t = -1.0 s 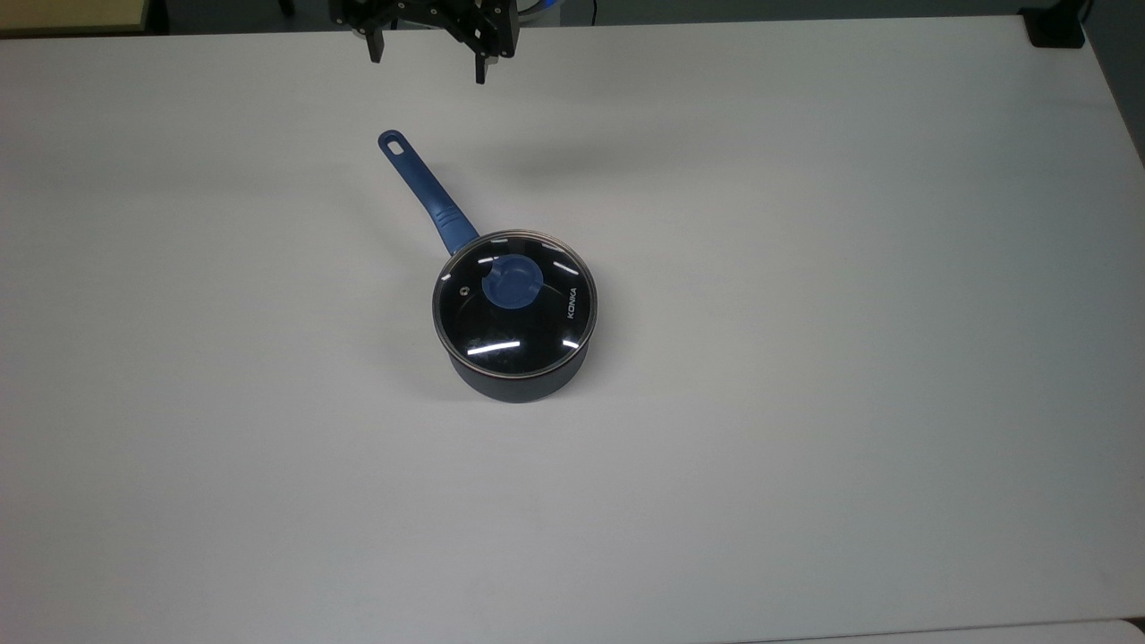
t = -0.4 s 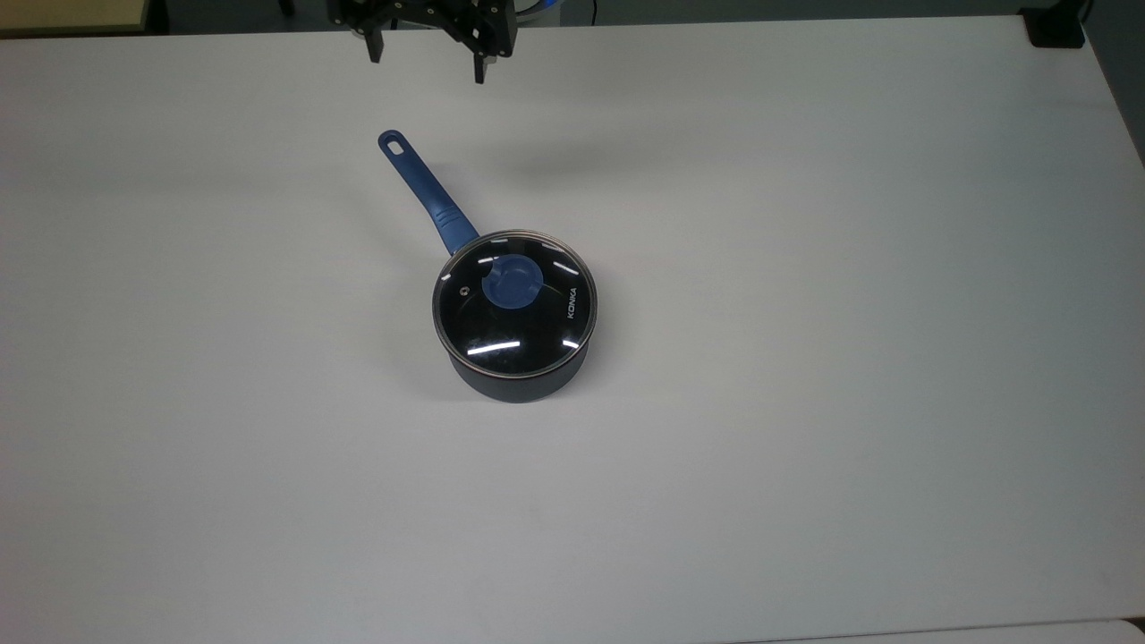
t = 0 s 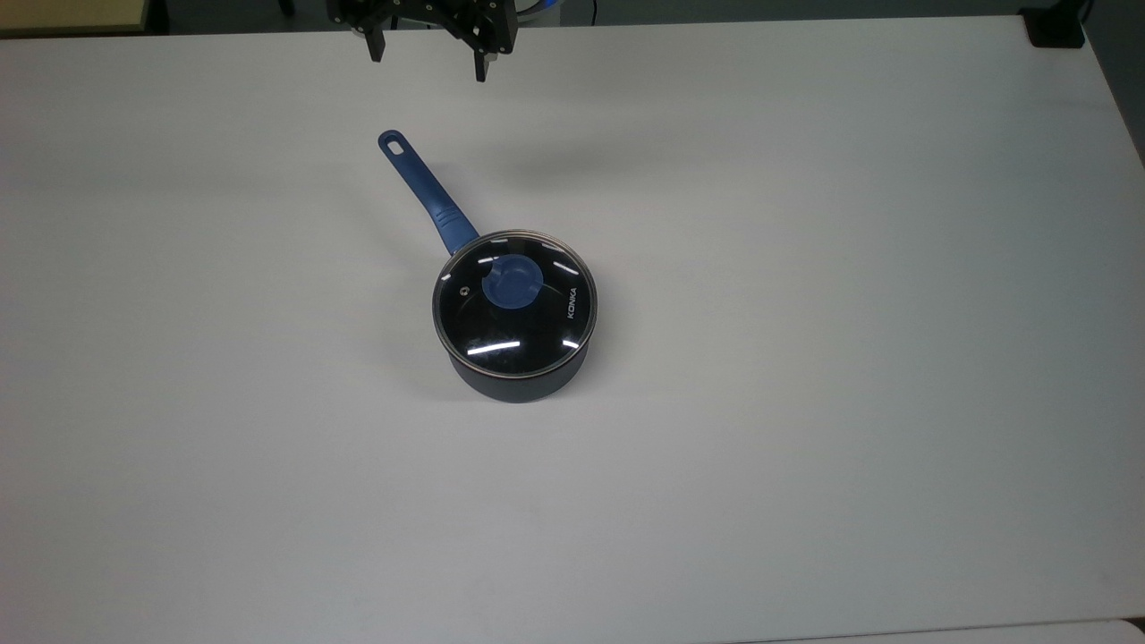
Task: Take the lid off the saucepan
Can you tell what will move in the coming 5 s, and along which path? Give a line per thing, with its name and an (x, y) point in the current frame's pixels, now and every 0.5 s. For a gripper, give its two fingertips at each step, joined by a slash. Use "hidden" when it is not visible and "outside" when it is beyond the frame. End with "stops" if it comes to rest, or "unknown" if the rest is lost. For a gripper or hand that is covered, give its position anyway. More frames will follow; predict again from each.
glass lid with blue knob: (515, 304) (515, 304) (515, 304) (515, 304) (515, 304) (515, 304) (517, 306) (519, 306) (515, 275) (597, 239) (703, 174)
gripper: (386, 57)/(480, 74) (385, 73)/(478, 90) (402, 148)/(490, 174) (440, 219)/(523, 245) (462, 260)/(541, 289) (470, 272)/(546, 301) (489, 278)/(550, 300) (493, 281)/(544, 298) (477, 251)/(530, 270) (566, 210)/(624, 222) (695, 142)/(748, 145)

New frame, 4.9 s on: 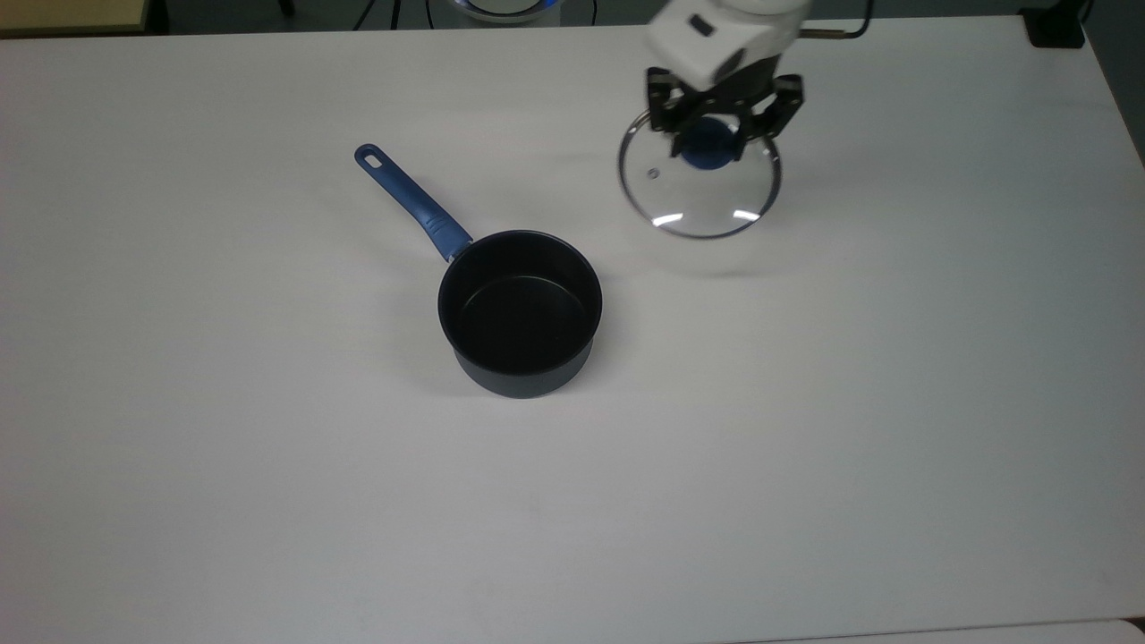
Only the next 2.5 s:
glass lid with blue knob: (699, 170) (720, 196) (724, 212) stops
gripper: (680, 149)/(734, 152) (709, 178)/(758, 182) (714, 193)/(761, 198) (710, 194)/(762, 200) (683, 164)/(760, 175) (510, 120)/(599, 129)

